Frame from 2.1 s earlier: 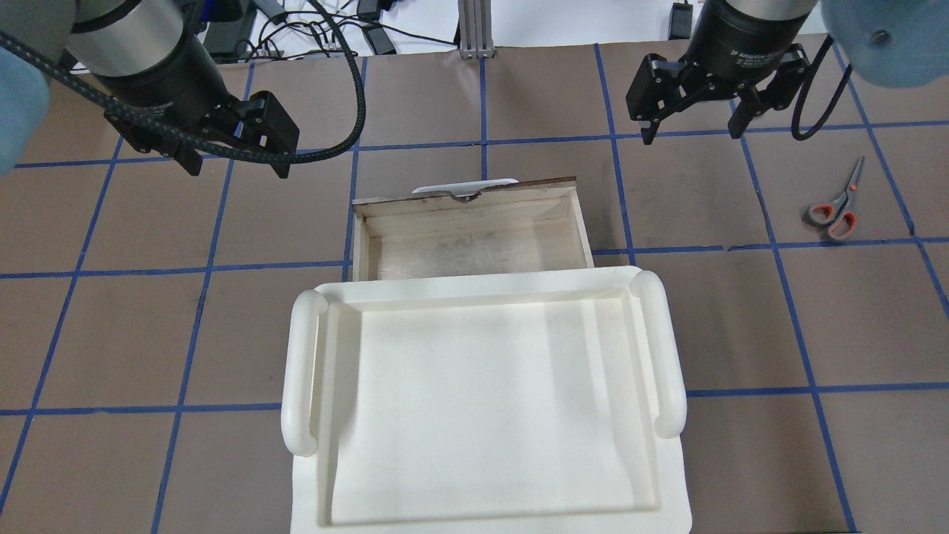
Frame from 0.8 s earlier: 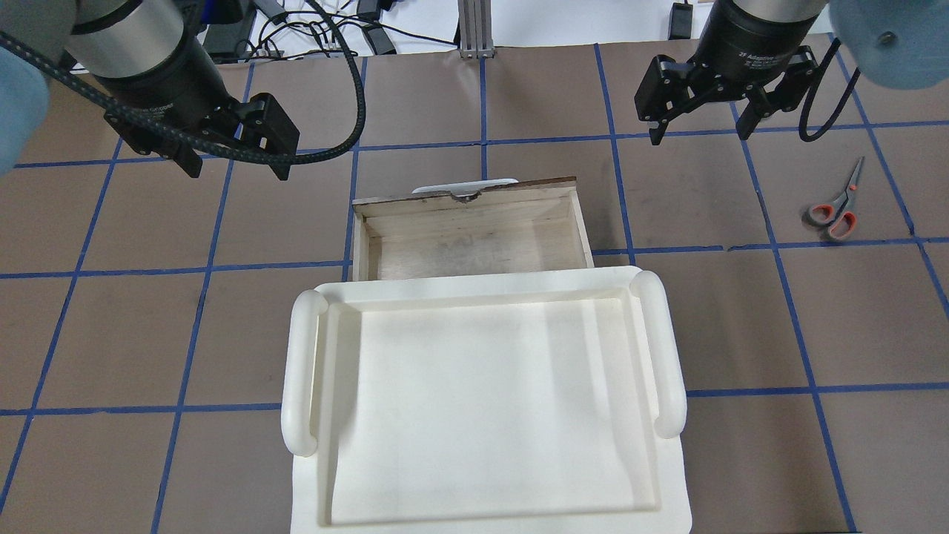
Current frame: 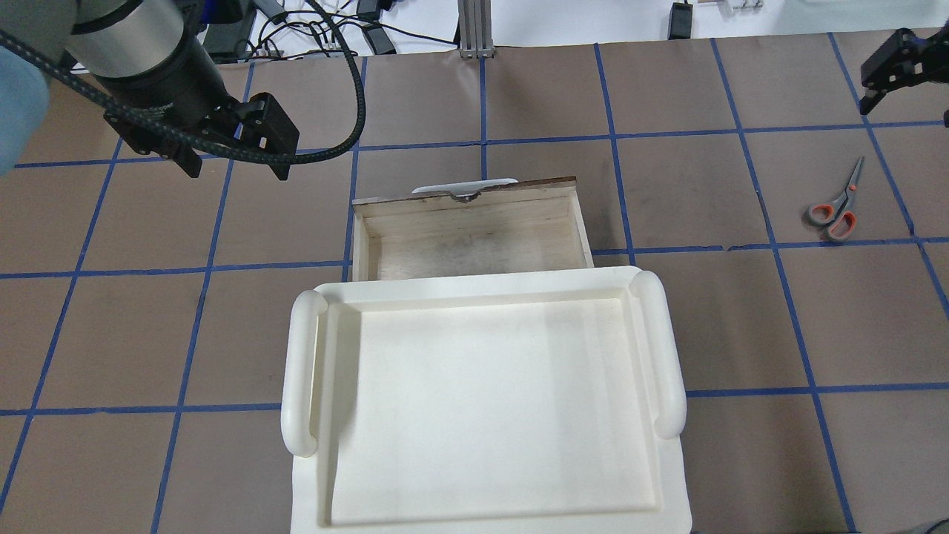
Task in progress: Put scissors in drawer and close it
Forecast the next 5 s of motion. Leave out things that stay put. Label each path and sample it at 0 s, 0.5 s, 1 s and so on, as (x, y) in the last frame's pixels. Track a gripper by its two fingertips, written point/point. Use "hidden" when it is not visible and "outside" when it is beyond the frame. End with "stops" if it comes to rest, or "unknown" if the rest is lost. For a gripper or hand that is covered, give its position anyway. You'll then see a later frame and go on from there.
orange and grey scissors: (838, 206) (838, 206) (838, 206) (838, 206) (838, 206) (840, 207) (848, 210) (858, 205) (871, 186) (881, 148) (818, 122)
robot's right gripper: (870, 109)/(947, 122) (906, 133)/outside (871, 150)/(923, 169) (847, 166)/(895, 187) (829, 175)/(876, 197) (828, 187)/(870, 206) (841, 203)/(862, 212) (849, 200)/(868, 207) (874, 178)/(881, 181) (884, 148)/(893, 150) (824, 101)/(834, 104)

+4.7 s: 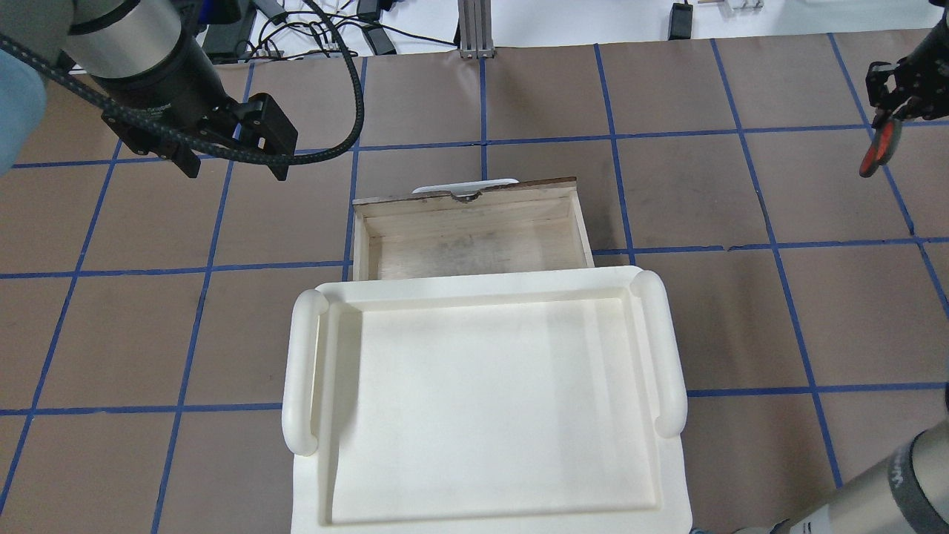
orange and grey scissors: (885, 132) (771, 115) (687, 119) (618, 134) (558, 151) (502, 171) (474, 190) (454, 212) (471, 241) (472, 247) (473, 252)
robot's left gripper: (200, 171)/(282, 173) (200, 171)/(282, 173) (200, 171)/(281, 173) (200, 172)/(281, 173) (200, 172)/(281, 174) (195, 173)/(276, 173) (184, 186)/(268, 180) (179, 190)/(263, 184) (179, 193)/(263, 186) (179, 193)/(263, 187) (187, 187)/(269, 178)
robot's right gripper: (876, 122)/(886, 125) (777, 99)/(786, 103) (695, 112)/(703, 116) (626, 121)/(633, 127) (570, 141)/(575, 148) (523, 165)/(527, 173) (499, 184)/(502, 192) (476, 206)/(478, 214) (470, 199)/(477, 222) (494, 123)/(528, 175) (655, 62)/(718, 102)

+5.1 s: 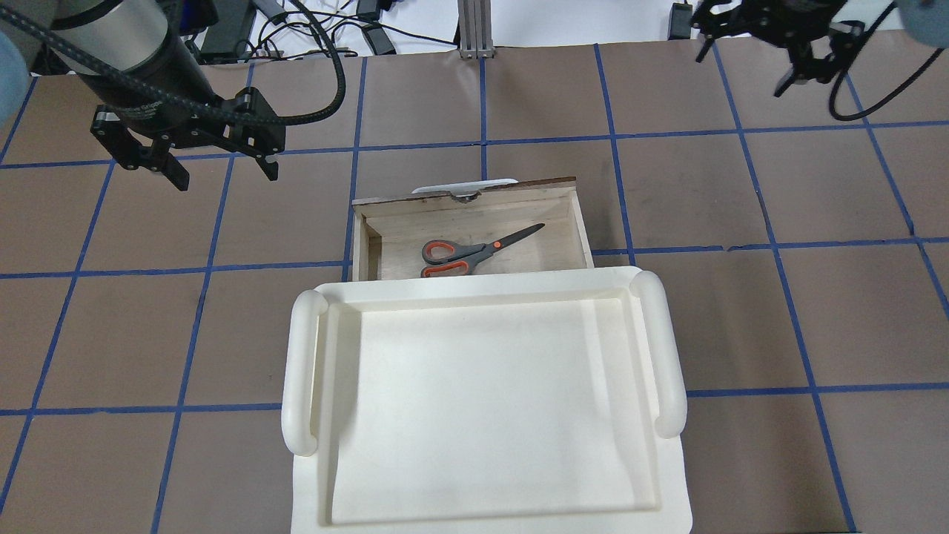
orange and grey scissors: (473, 252) (473, 252) (473, 252) (473, 252) (473, 252) (473, 252) (473, 253) (475, 255) (475, 258) (475, 272) (480, 292)
wooden drawer with white handle: (470, 237) (470, 237) (470, 237) (470, 237) (470, 237) (470, 237) (470, 238) (472, 240) (472, 243) (470, 258) (473, 277)
robot's left gripper: (190, 184)/(272, 174) (212, 162)/(290, 153) (262, 126)/(335, 115) (343, 125)/(407, 116) (383, 141)/(441, 130) (410, 156)/(464, 142) (426, 179)/(478, 167) (434, 198)/(486, 187) (434, 203)/(487, 192) (427, 200)/(483, 189) (431, 222)/(490, 211)
robot's right gripper: (699, 59)/(769, 92) (731, 92)/(810, 106) (685, 115)/(764, 121) (657, 143)/(737, 139) (658, 145)/(738, 141) (663, 138)/(743, 135) stops

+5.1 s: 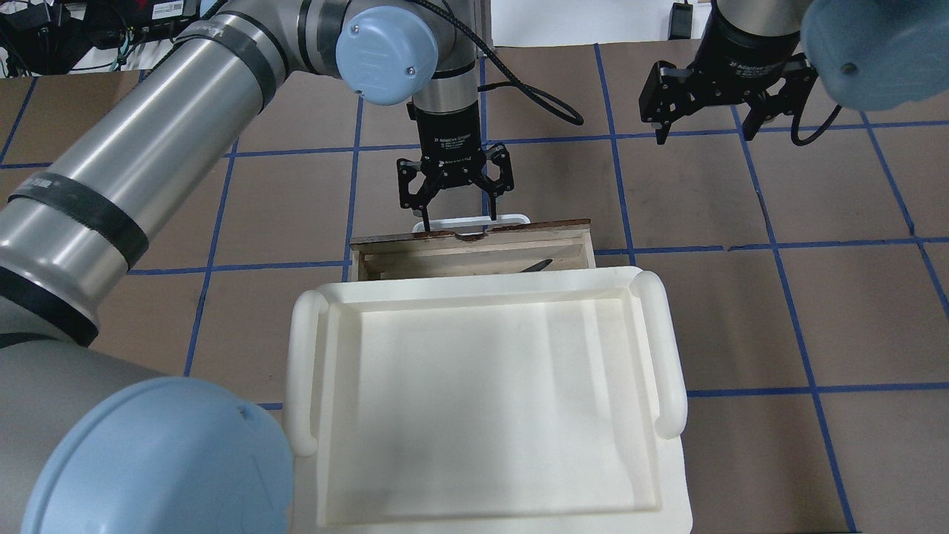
wooden drawer with white handle: (473, 277) (473, 302) (476, 320) (476, 320) (476, 320) hidden hidden hidden hidden hidden hidden
robot's left gripper: (428, 230)/(488, 219) (417, 265)/(480, 254) (403, 302)/(470, 291) (407, 265)/(474, 248) (433, 228)/(496, 219) (439, 283)/(501, 277) (439, 268)/(503, 258) (407, 165)/(474, 164) (294, 167)/(375, 172) (231, 165)/(313, 166) (235, 159)/(316, 155)

